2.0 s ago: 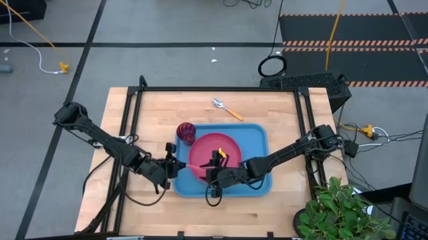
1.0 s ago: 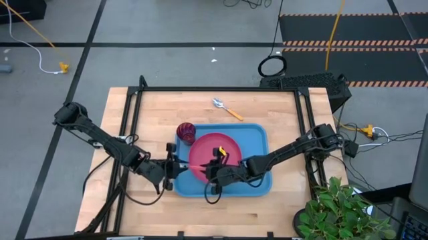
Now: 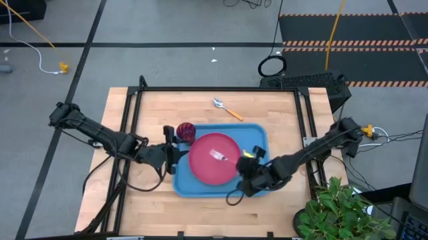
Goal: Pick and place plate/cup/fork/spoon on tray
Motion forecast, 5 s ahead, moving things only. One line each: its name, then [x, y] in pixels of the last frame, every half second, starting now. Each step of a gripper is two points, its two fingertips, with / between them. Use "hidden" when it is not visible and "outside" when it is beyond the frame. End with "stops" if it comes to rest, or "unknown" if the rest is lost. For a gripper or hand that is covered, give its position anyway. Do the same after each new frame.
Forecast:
fork with pink handle: [227, 160] [257, 148] [256, 151] [254, 155] [253, 157] [253, 157] [252, 157] [250, 157] stops
robot's right gripper: [239, 165]/[240, 162] [266, 157]/[269, 155] [261, 162]/[264, 161] [259, 164]/[261, 163] [254, 170]/[258, 167] [252, 170]/[253, 169] [254, 170]/[254, 170] [256, 167]/[256, 167] [250, 166]/[250, 166] [245, 164]/[245, 164] [246, 164]/[246, 164]

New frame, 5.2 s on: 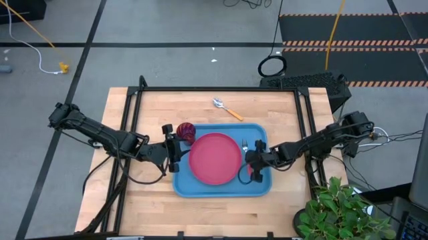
robot's right gripper: [245, 163]/[245, 163] [245, 160]/[245, 160] [243, 160]/[243, 160] [244, 158]/[244, 158] [246, 156]/[246, 156] [245, 154]/[245, 154] [245, 150]/[245, 150] [243, 149]/[244, 149] [243, 146]/[243, 146] [242, 145]/[242, 145] [239, 131]/[239, 131]

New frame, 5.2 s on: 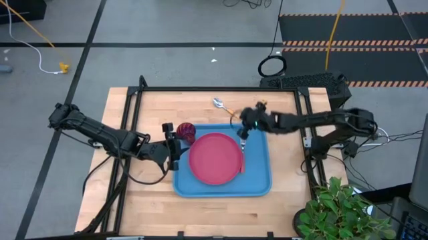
spoon with orange handle: [228, 109] [228, 109] [228, 109] [228, 109] [228, 109] [228, 108] [230, 109] [236, 120] [244, 137] [246, 150] [251, 152]
robot's left gripper: [188, 138]/[189, 147] [188, 136]/[189, 145] [188, 136]/[189, 145] [187, 137]/[189, 146] [187, 138]/[189, 147] [192, 136]/[193, 145] [193, 135]/[195, 144] [194, 134]/[196, 144] [194, 140]/[195, 150] [192, 153]/[192, 164] [186, 165]/[186, 175]
robot's right gripper: [239, 117]/[239, 117] [229, 105]/[231, 102] [226, 111]/[228, 105] [225, 110]/[227, 106] [226, 112]/[228, 109] [228, 111]/[228, 110] [228, 110]/[229, 109] [239, 122]/[240, 120] [246, 142]/[247, 141] [245, 154]/[246, 153] [251, 154]/[252, 153]

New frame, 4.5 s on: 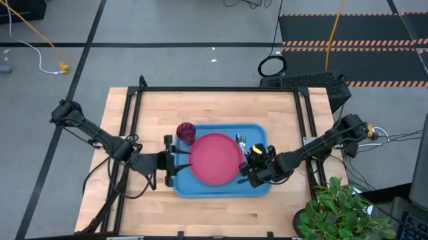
spoon with orange handle: [246, 150] [251, 152] [255, 153] [256, 153] [257, 154] [256, 154] [255, 154] [253, 154] stops
robot's left gripper: [192, 153]/[192, 164] [186, 165]/[186, 175] [185, 168]/[184, 179] [187, 163]/[187, 173] [187, 161]/[187, 172] [187, 160]/[186, 170] [188, 154]/[188, 164] [189, 150]/[189, 160] stops
robot's right gripper: [245, 154]/[246, 153] [251, 154]/[252, 153] [254, 155]/[256, 155] [254, 156]/[259, 156] [254, 159]/[260, 156] [258, 160]/[259, 157] [258, 160]/[258, 160] [257, 161]/[257, 161] [252, 164]/[252, 164] [252, 162]/[252, 162] [248, 161]/[248, 161]

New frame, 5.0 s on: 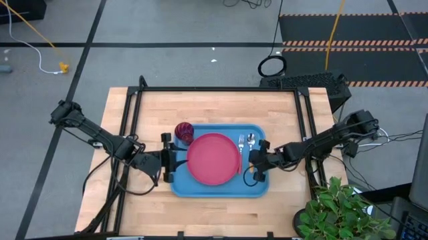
robot's left gripper: [188, 150]/[188, 160] [185, 128]/[187, 138] [176, 125]/[177, 134] [172, 131]/[172, 133] [171, 137]/[171, 138] [169, 138]/[170, 138] [171, 137]/[171, 138] [171, 139]/[171, 139] [168, 137]/[168, 138] stops
robot's right gripper: [248, 161]/[248, 161] [247, 146]/[247, 146] [251, 129]/[251, 129] [251, 131]/[251, 131] [257, 133]/[257, 133] [261, 133]/[261, 133] [263, 132]/[263, 132] [264, 132]/[264, 132] [267, 135]/[267, 135] [269, 134]/[269, 134] [268, 138]/[268, 138]

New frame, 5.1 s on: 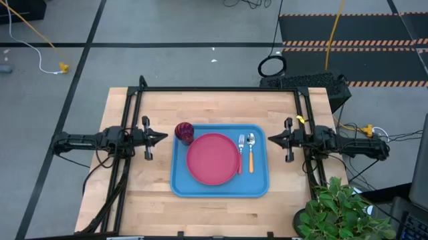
robot's left gripper: [168, 136]/[168, 137] [168, 135]/[168, 136] [168, 141]/[168, 141] [168, 145]/[168, 145] [167, 141]/[167, 141] stops

